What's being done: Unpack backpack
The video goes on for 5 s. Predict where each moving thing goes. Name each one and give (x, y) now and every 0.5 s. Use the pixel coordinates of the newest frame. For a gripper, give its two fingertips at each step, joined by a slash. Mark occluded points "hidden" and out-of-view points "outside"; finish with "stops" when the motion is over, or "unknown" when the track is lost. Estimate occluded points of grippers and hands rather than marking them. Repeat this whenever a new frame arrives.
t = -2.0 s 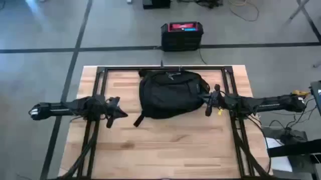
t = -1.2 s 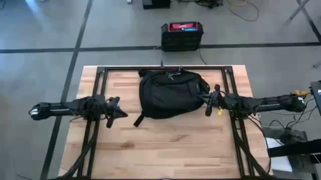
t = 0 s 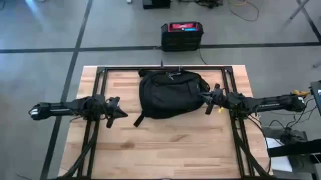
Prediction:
black backpack: (172, 94) (172, 94) (172, 94) (172, 94) (169, 96) (166, 97) (164, 99) (165, 106) (157, 100) (154, 105) (155, 107)
left gripper: (128, 115)/(128, 116) (128, 115)/(128, 116) (128, 115)/(128, 116) (128, 115)/(128, 116) (129, 113)/(129, 114) (130, 111)/(130, 112) (130, 109)/(130, 109) (130, 99)/(130, 100) (140, 116)/(140, 118) (155, 125)/(155, 127) (155, 125)/(158, 128)
right gripper: (198, 94)/(198, 93) (197, 94)/(197, 92) (196, 95)/(196, 91) (195, 95)/(196, 90) (192, 98)/(194, 94) (189, 101)/(192, 99) (187, 104)/(191, 103) (188, 107)/(191, 107) (179, 105)/(182, 105) (176, 108)/(178, 108) (177, 113)/(179, 112)

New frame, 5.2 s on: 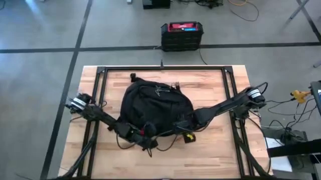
black backpack: (155, 108) (151, 107) (191, 115) (191, 115) (189, 113) (187, 111) (185, 109) (183, 107) (182, 105) stops
left gripper: (155, 125)/(159, 129) (143, 120)/(146, 123) (155, 110)/(156, 111) (159, 125)/(159, 130) (160, 122)/(161, 127) (163, 127)/(164, 132) (166, 132)/(167, 137) (169, 135)/(170, 140) (171, 127)/(173, 132) (176, 126)/(178, 129) (179, 125)/(180, 126)
right gripper: (178, 114)/(180, 113) (173, 113)/(174, 111) (174, 128)/(175, 125) (193, 129)/(196, 126) (190, 120)/(196, 118) (184, 119)/(190, 116) (179, 117)/(183, 114) (174, 113)/(178, 111) (175, 107)/(177, 106) stops

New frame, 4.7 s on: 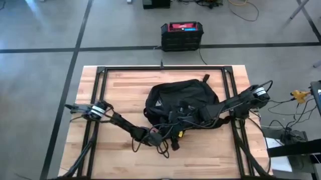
black backpack: (182, 105) (182, 105) (182, 107) (183, 108) (187, 108) (188, 110) (187, 113) (187, 113) (189, 112) (191, 111) (192, 111)
left gripper: (179, 125)/(180, 127) (178, 125)/(179, 126) (171, 125)/(172, 126) (167, 127)/(168, 128) (154, 123)/(155, 125) (149, 125)/(150, 126) (154, 131)/(154, 132) (154, 131)/(154, 132) (155, 131)/(155, 132) (158, 131)/(159, 134) (159, 131)/(161, 135)
right gripper: (175, 107)/(178, 107) (177, 109)/(180, 108) (184, 121)/(187, 118) (186, 131)/(191, 129) (196, 126)/(201, 125) (200, 124)/(205, 123) (187, 129)/(192, 127) (174, 133)/(177, 129) (177, 132)/(179, 129) (188, 130)/(190, 127) (197, 128)/(198, 126)

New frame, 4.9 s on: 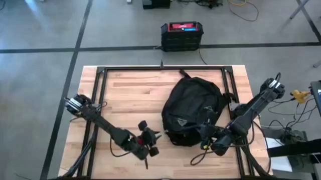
black backpack: (193, 111) (192, 113) (190, 116) (189, 119) (184, 125) (182, 125) (185, 121) (187, 120) (189, 120) stops
phone wrapped with white cable: hidden hidden hidden (181, 140) (174, 143) (175, 143) hidden hidden hidden hidden (187, 142)
left gripper: (160, 132)/(161, 135) (157, 130)/(158, 133) (154, 129)/(154, 131) (151, 127)/(151, 129) (152, 123)/(151, 126) (153, 122)/(152, 125) (157, 125)/(156, 128) (158, 124)/(158, 127) (159, 119)/(159, 123) (161, 114)/(161, 118) (163, 111)/(163, 116)
right gripper: (197, 128)/(198, 126) (198, 128)/(199, 126) (199, 128)/(200, 126) (199, 127)/(200, 125) (199, 122)/(199, 120) (196, 121)/(196, 118) (181, 125)/(184, 122) (175, 125)/(179, 123) (179, 122)/(183, 120) (184, 117)/(187, 115) (188, 111)/(191, 110)

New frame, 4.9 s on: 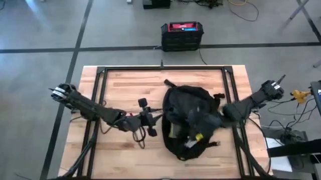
black backpack: (191, 122) (188, 120) (185, 118) (182, 117) (181, 116) (183, 112) (185, 107) (187, 105) (187, 105) (187, 105) (184, 107)
phone wrapped with white cable: (189, 143) (181, 139) (174, 136) (168, 133) (165, 130) (168, 125) (173, 120) (180, 119) (180, 119) (180, 119) (174, 118)
left gripper: (163, 109)/(163, 114) (161, 118)/(162, 123) (160, 126)/(161, 131) (155, 133)/(157, 136) (151, 132)/(153, 134) (159, 121)/(161, 127) (172, 109)/(172, 118) (176, 110)/(176, 119) (176, 114)/(175, 122) (175, 114)/(174, 122) (173, 116)/(172, 122)
right gripper: (188, 113)/(190, 111) (191, 105)/(193, 104) (194, 96)/(196, 96) (193, 91)/(195, 91) (190, 90)/(192, 90) (191, 90)/(193, 90) (186, 95)/(188, 92) (180, 100)/(181, 95) (189, 96)/(190, 93) (196, 105)/(197, 101) (193, 102)/(193, 98)

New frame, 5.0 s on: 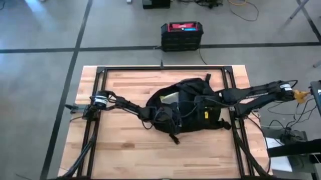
black backpack: (184, 107) (182, 109) (180, 112) (179, 112) (179, 112) (179, 113) (179, 114) (179, 114) (181, 115) (185, 115) (187, 114)
phone wrapped with white cable: (174, 118) (167, 118) (161, 117) (158, 116) (157, 115) (156, 112) (153, 113) (151, 120) (149, 122) (148, 124) (148, 125)
left gripper: (173, 116)/(172, 122) (168, 116)/(167, 122) (163, 116)/(162, 121) (160, 115)/(160, 120) (159, 114)/(159, 118) (156, 111)/(156, 113) (153, 111)/(153, 113) (150, 119)/(150, 121) (148, 120)/(148, 122) (147, 122)/(147, 124) (147, 124)/(147, 126)

